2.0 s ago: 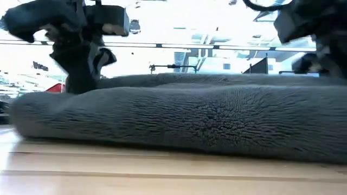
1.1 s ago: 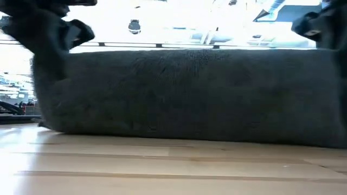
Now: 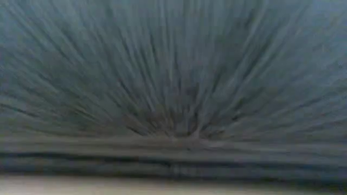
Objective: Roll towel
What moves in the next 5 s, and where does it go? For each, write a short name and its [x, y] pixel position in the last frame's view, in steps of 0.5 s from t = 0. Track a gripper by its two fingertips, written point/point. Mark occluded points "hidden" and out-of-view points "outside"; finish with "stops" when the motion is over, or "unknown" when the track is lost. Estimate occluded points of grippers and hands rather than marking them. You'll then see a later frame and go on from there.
gray towel: [184, 87] [184, 100] [184, 106] [184, 107] [184, 107] [184, 107] [184, 109] [184, 113] [184, 116] stops
robot's left gripper: outside outside outside outside outside outside [18, 76]/[14, 74] [28, 79]/[24, 77] [31, 111]/[28, 110] [42, 118]/[31, 113] [45, 81]/[33, 73]

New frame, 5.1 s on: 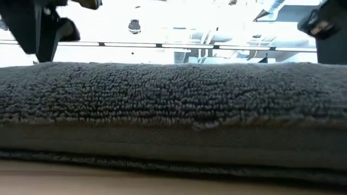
gray towel: [184, 117] [184, 117] [184, 117] [190, 118] [196, 118] [192, 117] [187, 117] [187, 119] [183, 120] [187, 117] [190, 116]
robot's left gripper: [47, 68]/[34, 58] outside [27, 78]/[17, 72] [22, 99]/[22, 99] [40, 42]/[40, 42] [27, 109]/[27, 109] [35, 57]/[35, 57] [61, 85]/[61, 85] [108, 118]/[108, 118] [132, 118]/[132, 118] [138, 50]/[138, 50]
robot's right gripper: outside outside outside outside outside outside outside [323, 98]/[323, 98] [262, 133]/[262, 133] [238, 119]/[238, 119] [244, 53]/[244, 53]

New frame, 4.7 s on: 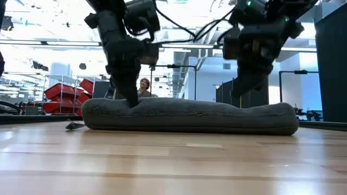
robot's left gripper: [135, 107]/[135, 107] [130, 9]/[130, 9] outside outside [77, 4]/[77, 4] [86, 41]/[86, 41] [88, 44]/[88, 44] stops
robot's right gripper: [234, 103]/[234, 103] [255, 8]/[255, 8] outside outside [282, 10]/[282, 10] [269, 46]/[269, 46] [268, 64]/[268, 64] stops

